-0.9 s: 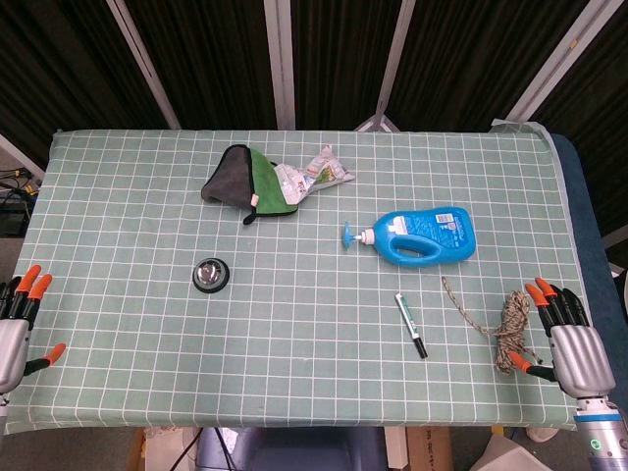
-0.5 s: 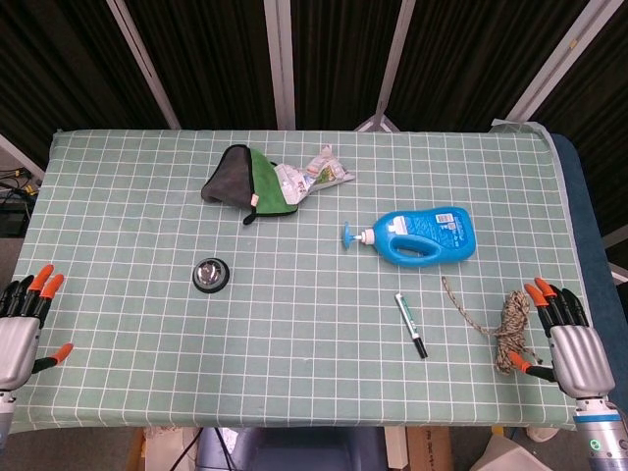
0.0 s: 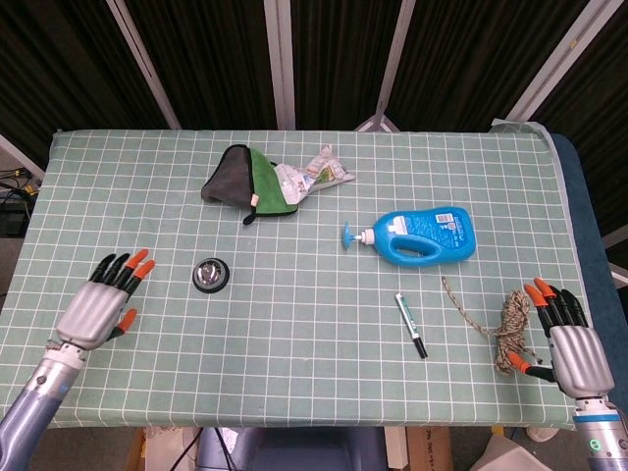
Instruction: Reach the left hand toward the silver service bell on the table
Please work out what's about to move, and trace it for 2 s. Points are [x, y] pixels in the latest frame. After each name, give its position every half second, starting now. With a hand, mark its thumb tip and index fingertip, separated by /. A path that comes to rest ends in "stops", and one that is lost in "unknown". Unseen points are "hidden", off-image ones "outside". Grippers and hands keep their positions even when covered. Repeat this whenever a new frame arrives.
left robot hand: [134, 311]/[153, 262] [192, 295]/[215, 252] [190, 301]/[212, 259] [187, 301]/[208, 259] [185, 294]/[204, 252]

